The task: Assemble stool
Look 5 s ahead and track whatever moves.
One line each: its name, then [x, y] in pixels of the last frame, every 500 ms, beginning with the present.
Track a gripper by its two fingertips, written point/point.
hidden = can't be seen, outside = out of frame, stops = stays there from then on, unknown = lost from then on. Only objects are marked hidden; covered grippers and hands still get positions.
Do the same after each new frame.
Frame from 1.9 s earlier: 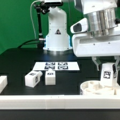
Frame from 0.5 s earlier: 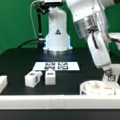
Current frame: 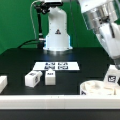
white stool leg: [113, 77] [113, 77] [113, 77] [113, 77] [113, 77] [113, 77] [113, 77] [113, 77] [112, 78] [111, 78] [111, 78]
gripper: [115, 62]/outside [112, 63]/outside [109, 63]/outside [107, 66]/outside [110, 68]/outside [110, 70]/outside [112, 73]/[117, 66] [110, 75]/[112, 68] [110, 73]/[111, 70] [109, 74]/[113, 70] [105, 74]/[115, 71]

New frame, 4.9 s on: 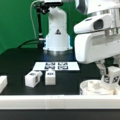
white stool leg: [111, 78] [109, 79] [107, 79] [105, 79] [104, 79] [104, 80] stops
gripper: [106, 74]/[115, 71] [103, 73]/[115, 71] [102, 72]/[115, 72] [101, 72]/[111, 72] [102, 71]/[109, 72] [98, 68]/[112, 69] [96, 64]/[112, 63] [93, 64]/[117, 62] [93, 65]/[116, 62] [99, 65]/[116, 62] [99, 65]/[111, 62]

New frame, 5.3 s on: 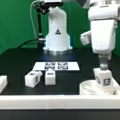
white stool leg: [104, 80] [104, 80] [104, 80] [104, 80] [105, 80] [107, 80] [109, 80] [109, 80] [109, 80] [110, 80] [112, 80]
gripper: [105, 69]/[107, 66] [110, 74]/[102, 69] [108, 74]/[102, 71] [106, 73]/[103, 71] [104, 73]/[107, 71] [104, 72]/[113, 72] [104, 72]/[116, 72] [104, 72]/[116, 72] [104, 72]/[115, 73] [107, 71]/[114, 73] [112, 71]/[114, 73]

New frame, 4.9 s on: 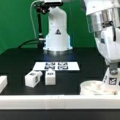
white stool leg: [112, 80] [112, 80] [111, 80] [107, 80] stops
round white stool seat: [97, 90] [96, 88] [96, 86] [93, 88] stops
gripper: [111, 71]/[114, 73] [116, 71]/[114, 74] [117, 70]/[113, 74] [117, 63]/[110, 68] [109, 59]/[104, 63] [90, 60]/[93, 63] [81, 61]/[84, 63] [60, 65]/[69, 66] [57, 66]/[68, 67] [50, 69]/[71, 70] [45, 70]/[67, 70]

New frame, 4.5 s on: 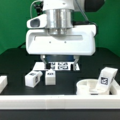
gripper: [50, 69]/[71, 70] [45, 70]/[67, 70] [35, 73]/[56, 73] [38, 72]/[59, 71] [36, 68]/[56, 69] [39, 68]/[58, 69] [41, 68]/[59, 70] [41, 71]/[59, 71] [41, 74]/[59, 75] [41, 74]/[59, 75] [44, 78]/[62, 78]

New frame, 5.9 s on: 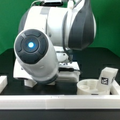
white stool leg: [50, 77] [51, 68] [52, 61] [57, 60] [63, 61] [70, 63] [77, 65] [81, 67] [85, 69] [85, 70] [86, 71]
gripper: [45, 80]/[55, 80] [46, 68]/[56, 69] [47, 63]/[57, 64] [53, 59]/[64, 59] [56, 62]/[68, 63] [68, 58]/[80, 59] [72, 62]/[85, 62] [76, 62]/[88, 62] [78, 63]/[91, 63] [79, 65]/[91, 66] [80, 66]/[92, 66]

